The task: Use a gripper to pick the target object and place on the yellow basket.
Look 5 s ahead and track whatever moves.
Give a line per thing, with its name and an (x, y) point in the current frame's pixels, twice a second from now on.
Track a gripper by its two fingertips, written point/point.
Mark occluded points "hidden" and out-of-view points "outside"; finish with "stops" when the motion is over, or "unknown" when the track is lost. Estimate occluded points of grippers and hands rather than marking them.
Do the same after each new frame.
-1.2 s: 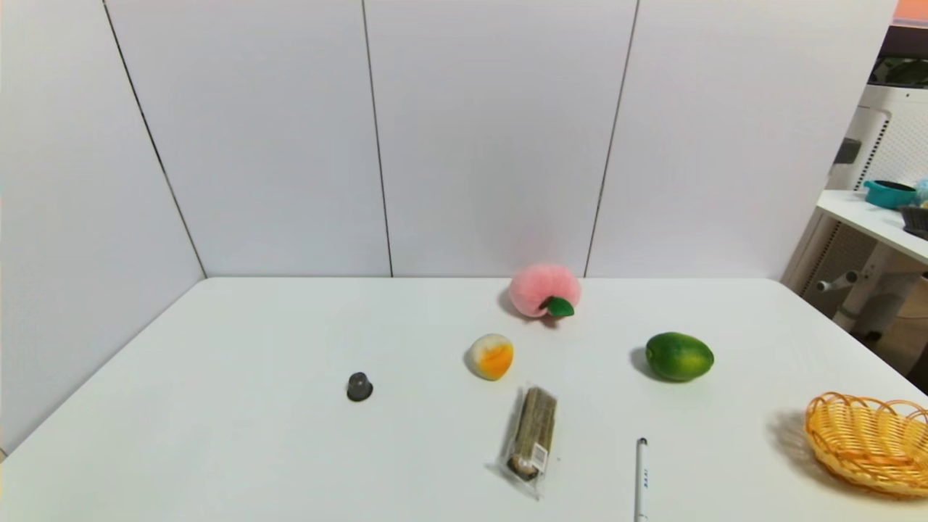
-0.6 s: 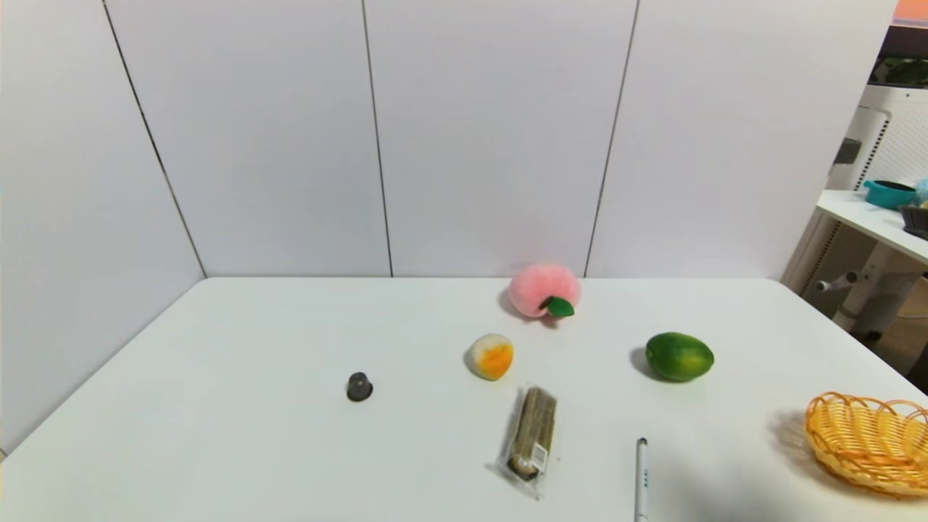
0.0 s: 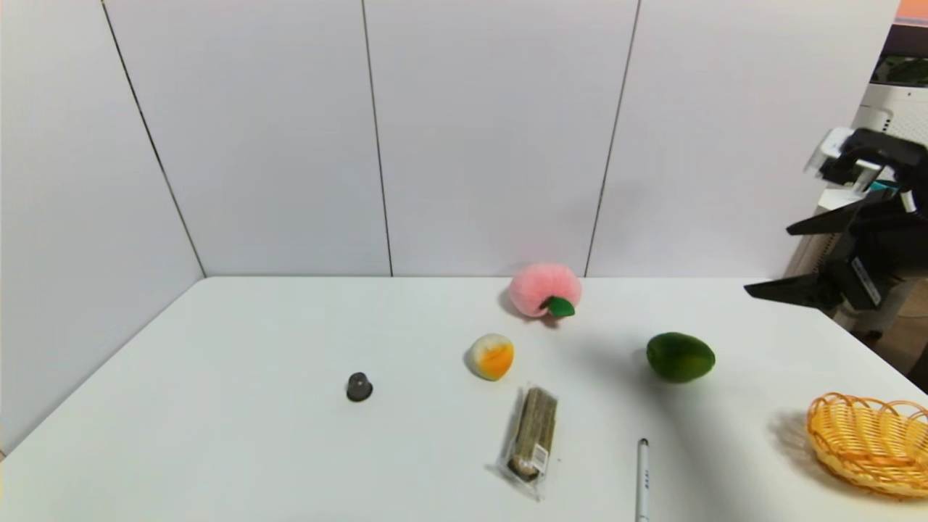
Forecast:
green mango: (679, 357) (679, 357) (679, 357) (679, 357) (679, 357) (679, 357) (678, 357) (687, 344) (763, 347) (869, 368) (885, 388)
black robot gripper: (745, 287)/(787, 229) (729, 331)/(745, 267) (713, 369)/(706, 301) (701, 373)/(693, 310) (688, 378)/(680, 319) (678, 383)/(669, 328) (676, 382)/(670, 334) (682, 366)/(680, 326) (753, 370)/(756, 330) (853, 394)/(863, 352) (866, 414)/(878, 372)

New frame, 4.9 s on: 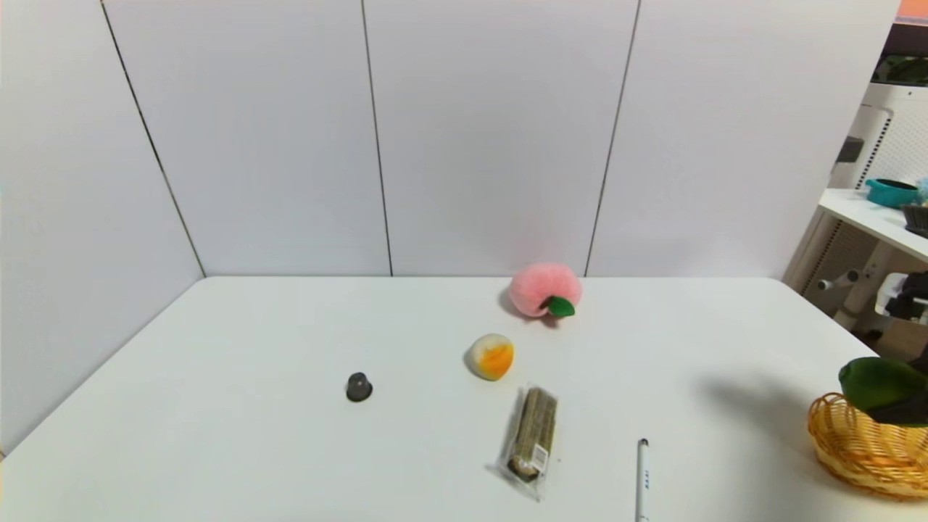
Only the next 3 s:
green mango: (886, 386) (882, 408) (883, 438) stops
black robot gripper: (867, 412)/(879, 370) (863, 429)/(878, 388) (872, 442)/(900, 397) (891, 448)/(927, 405) (921, 483)/(927, 438) outside outside

